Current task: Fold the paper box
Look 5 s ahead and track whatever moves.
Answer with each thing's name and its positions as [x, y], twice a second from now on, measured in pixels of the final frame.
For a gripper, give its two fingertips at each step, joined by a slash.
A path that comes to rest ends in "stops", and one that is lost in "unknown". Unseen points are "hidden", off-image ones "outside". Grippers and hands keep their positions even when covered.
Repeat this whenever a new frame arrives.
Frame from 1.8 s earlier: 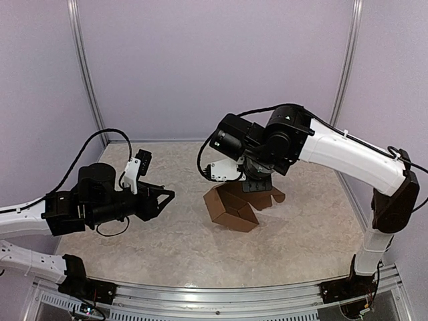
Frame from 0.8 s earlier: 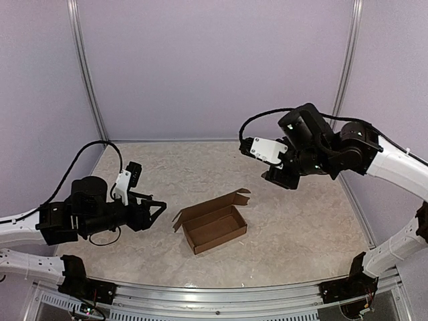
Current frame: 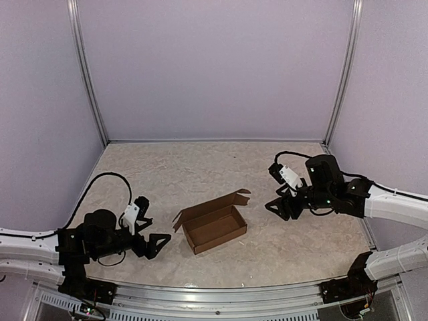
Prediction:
brown cardboard box: [213, 223] [213, 223] [213, 223] [213, 223] [214, 221] [215, 220] [216, 221] [216, 221] [215, 220] [215, 216] [217, 211]
robot's left gripper: [152, 221]/[170, 236] [167, 218]/[182, 235] [178, 219]/[188, 230] [177, 215]/[184, 223] [178, 222]/[182, 227] [180, 220]/[180, 221] [180, 220]/[180, 220] [180, 220]/[180, 220] [179, 220]/[179, 220] [179, 211]/[180, 211] [185, 205]/[185, 205]
robot's right gripper: [266, 206]/[277, 193] [265, 204]/[275, 192] [265, 202]/[275, 190] [265, 203]/[274, 191] [264, 204]/[274, 191] [260, 207]/[268, 194] [254, 211]/[259, 197] [247, 205]/[250, 194] [246, 200]/[247, 200] stops

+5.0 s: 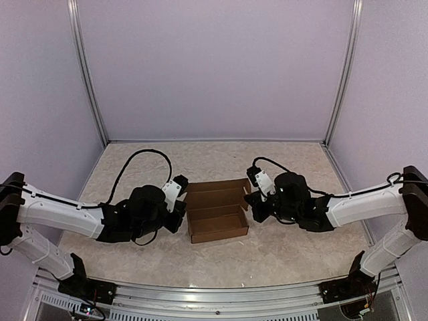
brown cardboard box: [217, 211] [217, 212] [218, 213] [219, 214] [223, 214] [232, 214] [242, 217] [244, 217] [247, 221] stops
robot's left gripper: [185, 205]/[185, 205] [188, 200]/[189, 200] [191, 205]/[192, 206] [194, 208]/[195, 208] [196, 210]/[197, 211] [206, 209]/[206, 209] [215, 207]/[215, 207] [217, 206]/[218, 206] [220, 209]/[221, 209] [221, 211]/[222, 211] [213, 211]/[228, 214]
robot's right gripper: [244, 199]/[244, 199] [242, 198]/[242, 198] [241, 203]/[241, 203] [242, 208]/[242, 208] [240, 211]/[245, 209] [244, 212]/[256, 206] [263, 213]/[276, 206] [269, 199]/[280, 194] [250, 178]/[250, 178] [240, 190]/[240, 190] [240, 201]/[240, 201]

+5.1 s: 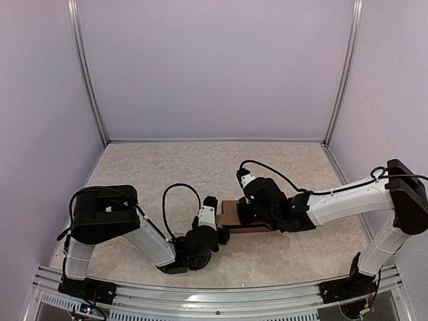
brown cardboard box: [248, 218] [250, 222] [251, 225] [251, 225] [251, 225] [251, 225] [252, 225] [252, 225] [252, 225] [248, 224] [242, 227]
robot's left gripper: [211, 212]/[229, 216] [217, 224]/[240, 236] [207, 207]/[231, 218] [203, 197]/[221, 201] [214, 207]/[229, 208] [212, 213]/[226, 213] [206, 213]/[220, 211] [206, 218]/[221, 215] [207, 225]/[224, 220] [208, 226]/[226, 219] [198, 228]/[215, 218]
robot's right gripper: [240, 202]/[240, 202] [241, 205]/[241, 205] [241, 209]/[241, 209] [244, 205]/[244, 205] [247, 214]/[247, 214] [245, 222]/[245, 222] [259, 206]/[271, 202] [278, 211]/[290, 210] [275, 214]/[282, 215] [273, 215]/[274, 215] [265, 216]/[265, 216]

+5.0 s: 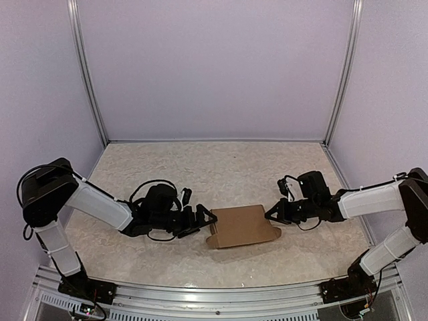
brown cardboard box: [242, 227] [234, 227] [229, 226] [228, 226] [225, 225] [219, 224] [213, 222] [205, 223] [196, 225] [197, 228] [199, 231]
robot's left gripper: [199, 228]/[216, 218] [200, 229]/[213, 217] [203, 228]/[211, 218] [204, 226]/[209, 218] [201, 222]/[204, 214] [193, 209]/[192, 200] [187, 224]/[186, 213] [174, 224]/[170, 211] [170, 226]/[165, 213] [172, 232]/[168, 219] [173, 233]/[168, 220]
robot's right gripper: [265, 216]/[266, 216] [256, 218]/[256, 218] [253, 218]/[253, 218] [252, 218]/[255, 219] [256, 203]/[264, 204] [265, 195]/[272, 190] [264, 214]/[272, 181] [258, 240]/[263, 197] [244, 249]/[250, 215] [236, 244]/[238, 222] [235, 240]/[236, 224]

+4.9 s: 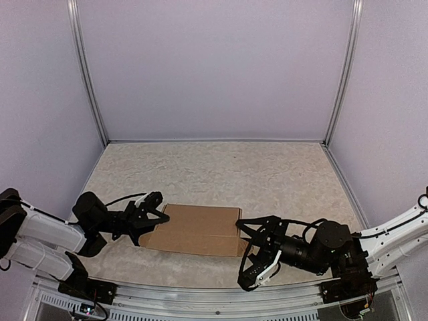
brown cardboard box: [199, 231] [199, 231] [202, 223] [219, 211] [220, 216] [218, 231] [214, 238] [211, 243] [210, 244] [208, 245] [206, 245]
robot's left gripper: [173, 232]/[168, 220] [173, 233]/[168, 220] [168, 229]/[154, 209] [134, 189]/[132, 179] [127, 190]/[134, 184] [137, 196]/[151, 197] [145, 208]/[164, 212] [148, 208]/[168, 212] [151, 205]/[173, 210] [159, 213]/[177, 220] [162, 219]/[175, 227]
robot's right gripper: [235, 241]/[237, 223] [235, 239]/[236, 225] [240, 234]/[243, 218] [254, 227]/[260, 209] [252, 231]/[257, 213] [249, 243]/[251, 227] [242, 252]/[242, 237] [240, 253]/[240, 239] [239, 254]/[239, 240] [238, 255]/[238, 241] [236, 255]/[236, 241]

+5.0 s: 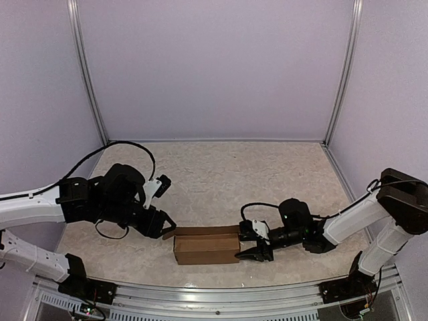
brown cardboard box: [206, 245] [206, 245] [207, 243] [207, 239] [207, 235] [207, 234] [207, 234] [207, 236] [208, 237] [215, 237] [217, 237]
robot's left gripper: [162, 219]/[175, 227] [165, 229]/[173, 234] [171, 233]/[172, 233] [175, 228]/[175, 228] [177, 220]/[177, 221] [178, 219]/[178, 219] [178, 219]/[179, 219] [177, 223]/[178, 223] [177, 228]/[177, 228] [184, 229]/[184, 229] [186, 229]/[187, 229]
robot's right gripper: [236, 255]/[236, 241] [236, 255]/[236, 241] [236, 255]/[236, 241] [235, 252]/[236, 238] [232, 249]/[235, 236] [232, 248]/[235, 235] [232, 248]/[235, 235] [232, 248]/[235, 235] [232, 247]/[235, 235] [231, 246]/[240, 221] [246, 227]/[259, 201]

